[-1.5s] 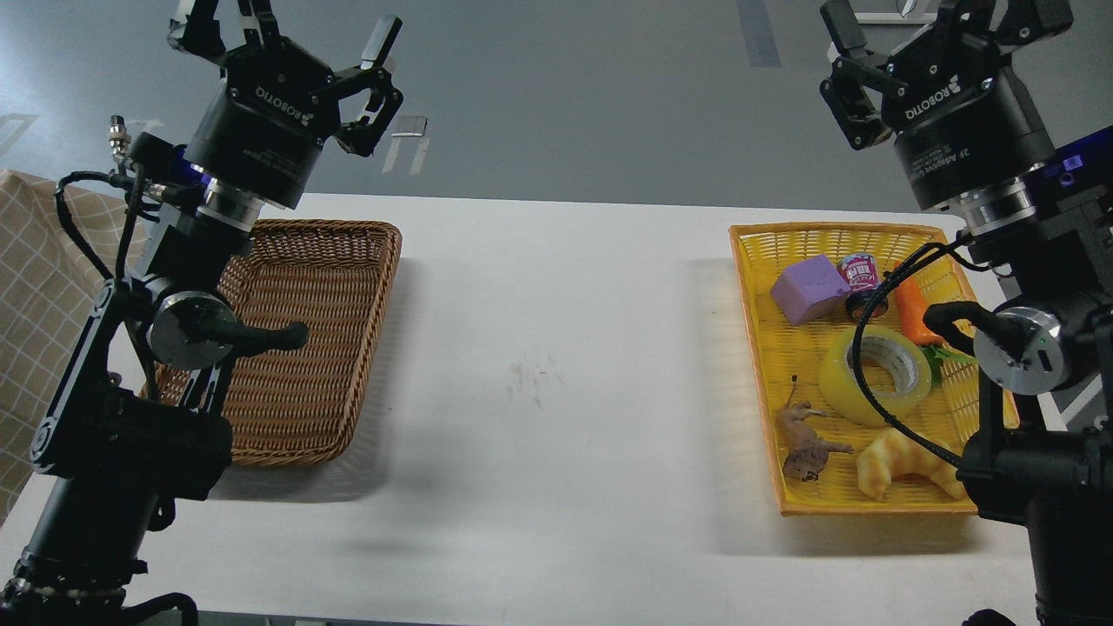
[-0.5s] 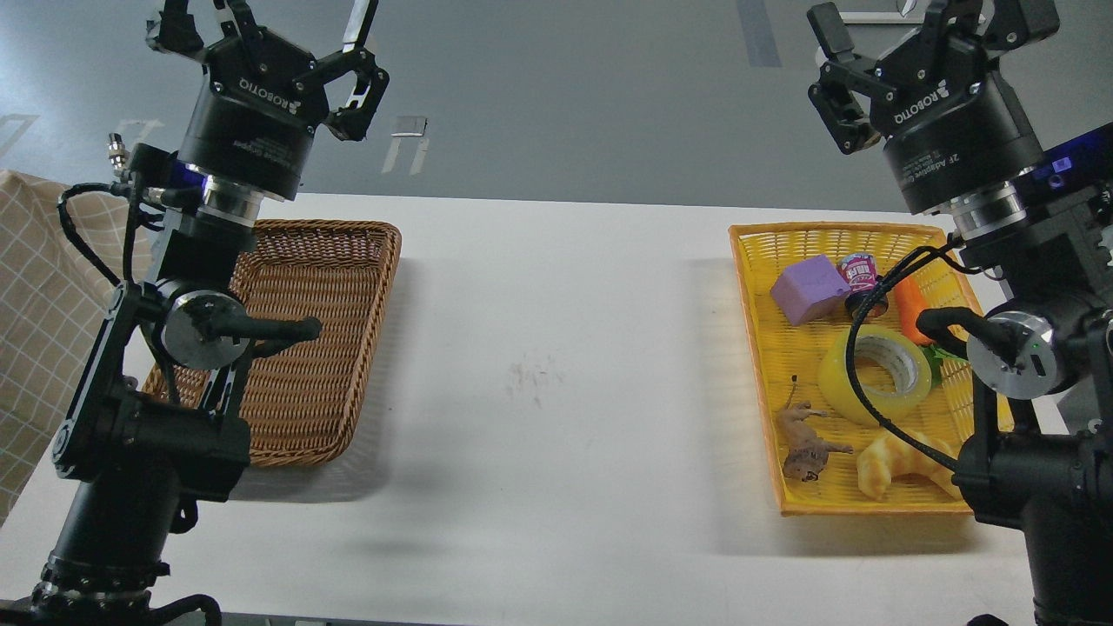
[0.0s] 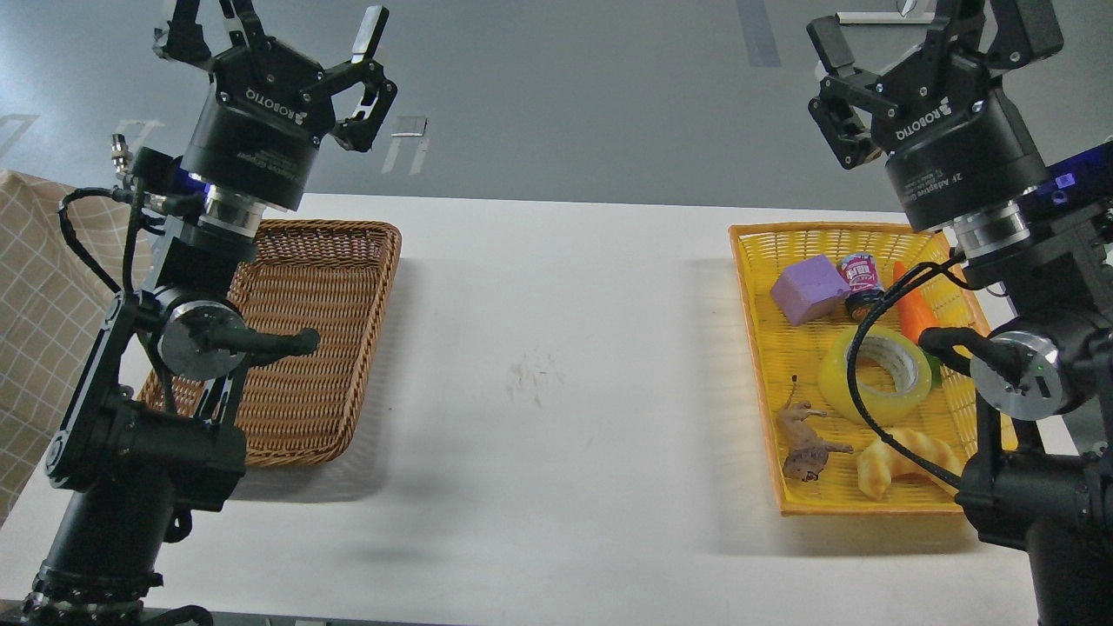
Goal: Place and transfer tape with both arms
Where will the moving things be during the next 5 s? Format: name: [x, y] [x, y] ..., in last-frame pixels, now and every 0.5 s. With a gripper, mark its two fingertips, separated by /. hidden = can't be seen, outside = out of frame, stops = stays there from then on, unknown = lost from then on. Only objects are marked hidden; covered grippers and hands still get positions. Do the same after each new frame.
robot's right gripper: outside/[824, 14] outside/[825, 26] outside/[833, 26] [917, 30]/[881, 105] [910, 179]/[964, 208] [912, 265]/[980, 279] [894, 324]/[961, 332] [907, 353]/[972, 362] [894, 361]/[956, 371] [886, 355]/[948, 364] [872, 355]/[934, 363]

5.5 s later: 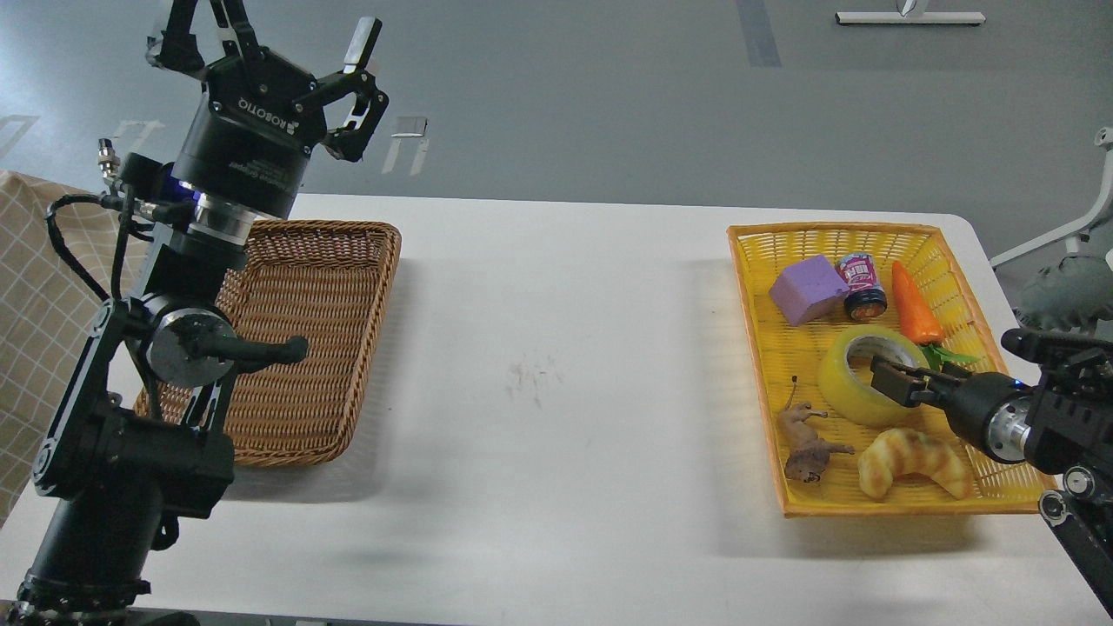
yellow tape roll: [875, 376] [872, 375] [870, 374] [871, 376] [861, 378] [853, 335] [737, 250] [594, 266] [562, 328] [550, 353] [549, 365]
robot's left gripper: outside/[364, 14] outside/[359, 15] outside/[358, 16] outside/[355, 24] outside/[352, 29] outside/[362, 33] outside/[364, 32] outside/[353, 30] outside/[349, 30] stops
robot's right gripper: [874, 361]/[934, 368] [877, 361]/[912, 365] [878, 364]/[915, 369] [889, 375]/[901, 377] [887, 374]/[893, 375] [886, 323]/[892, 324] [789, 193]/[793, 192] [614, 242]/[618, 240] [583, 309]/[587, 307] [567, 333]/[572, 330] [568, 346]/[577, 342]

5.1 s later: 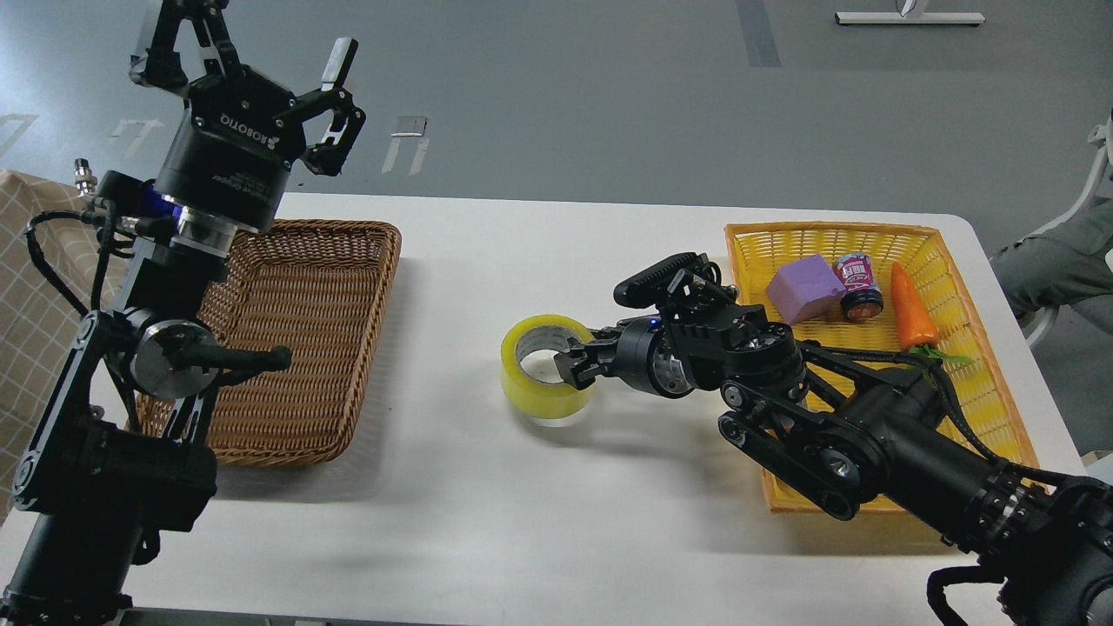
yellow tape roll: [550, 367] [550, 379] [550, 390] [550, 402] stops
robot's left gripper: outside/[339, 39] outside/[336, 41] outside/[325, 37] outside/[318, 35] outside/[314, 34] outside/[321, 39] outside/[317, 53] outside/[308, 46] outside/[354, 48] outside/[412, 40] [522, 187]/[469, 178]
robot's right gripper: [568, 349]/[577, 344] [567, 359]/[578, 353] [560, 372]/[582, 360] [553, 365]/[606, 341] [607, 206]/[668, 206] [731, 69]/[741, 130] outside/[849, 23] outside/[893, 5] outside/[899, 2] outside/[917, 7] outside/[868, 33]

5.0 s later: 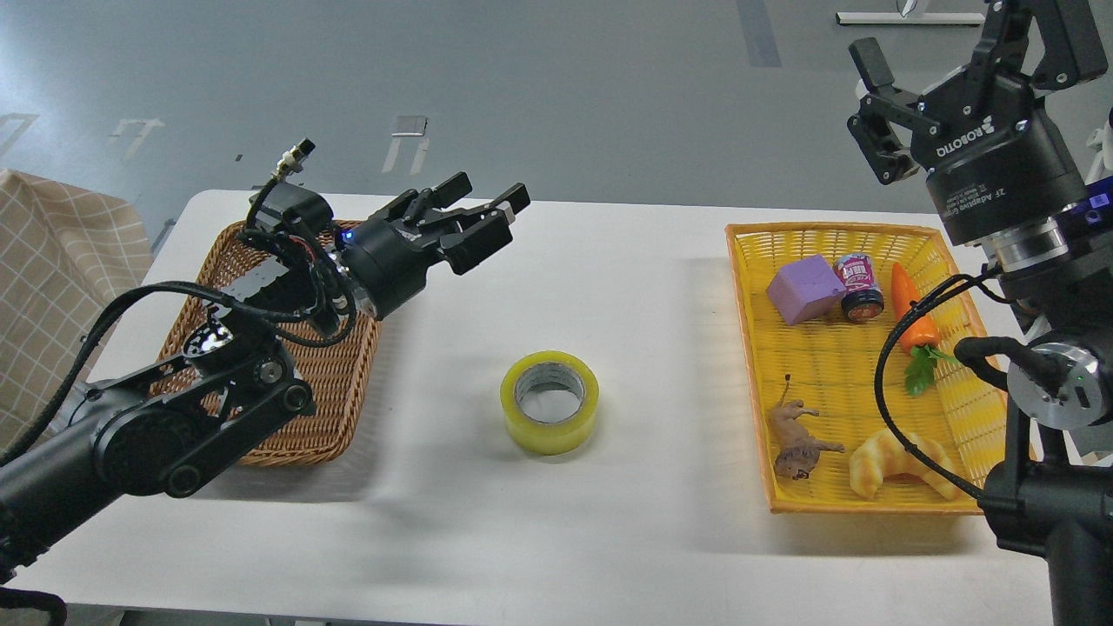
robot's left gripper: [522, 189]/[470, 180] [528, 292]/[478, 257] [547, 335]/[500, 290] [554, 362]/[509, 318] [532, 368]/[488, 327] [537, 370]/[495, 328] [543, 383]/[503, 337] [545, 388]/[507, 341] [541, 393]/[510, 352] [535, 384]/[521, 365] [527, 371]/[527, 371]
robot's right gripper: outside/[868, 33] outside/[871, 55] outside/[847, 71] [942, 7]/[847, 89] [943, 38]/[852, 116] [935, 4]/[845, 89] outside/[841, 85] [932, 7]/[844, 92] [925, 37]/[842, 117] [924, 53]/[843, 132] [922, 69]/[843, 145]

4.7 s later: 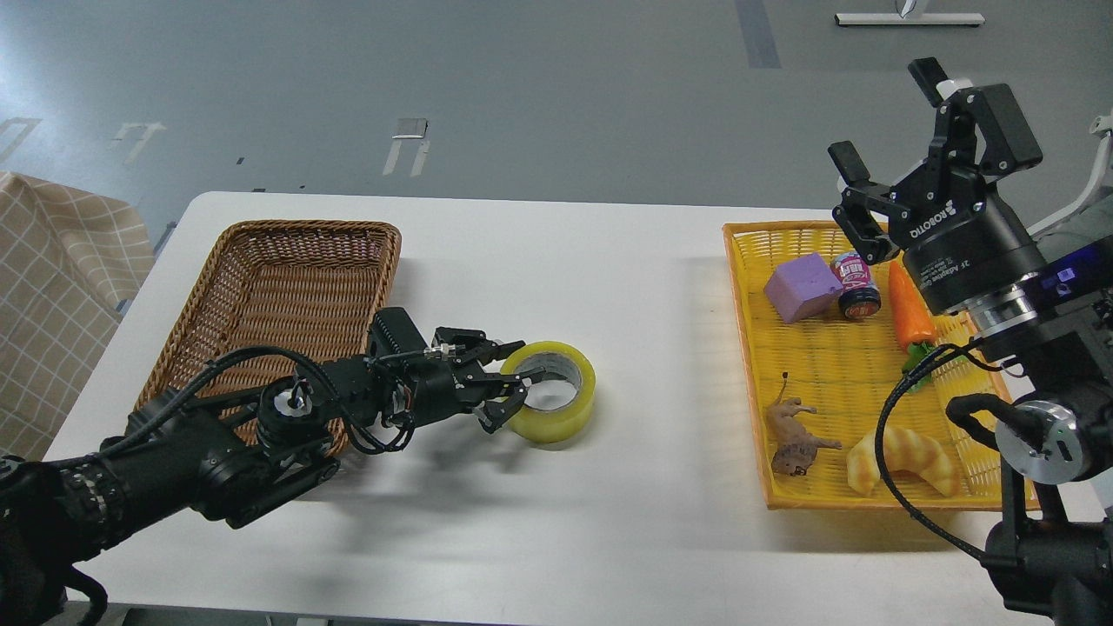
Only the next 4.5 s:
yellow tape roll: [548, 391] [543, 398] [548, 344] [497, 296] [408, 252] [346, 259] [312, 284] [291, 307] [283, 318] [283, 318]
robot's left gripper: [530, 377]/[524, 369] [529, 367]/[529, 367] [534, 333]/[534, 333] [496, 236]/[496, 236] [385, 212]/[385, 212] [318, 217]/[318, 217] [279, 242]/[278, 241] [274, 280]/[236, 264] [271, 258]/[213, 242] [267, 109]/[242, 151]
robot's right gripper: [922, 61]/[842, 139] [926, 69]/[846, 145] [926, 68]/[846, 144] [925, 65]/[846, 141] [918, 65]/[839, 141] [913, 70]/[837, 145] [910, 76]/[835, 151] [907, 81]/[833, 156] [903, 85]/[830, 159] [923, 63]/[841, 139]

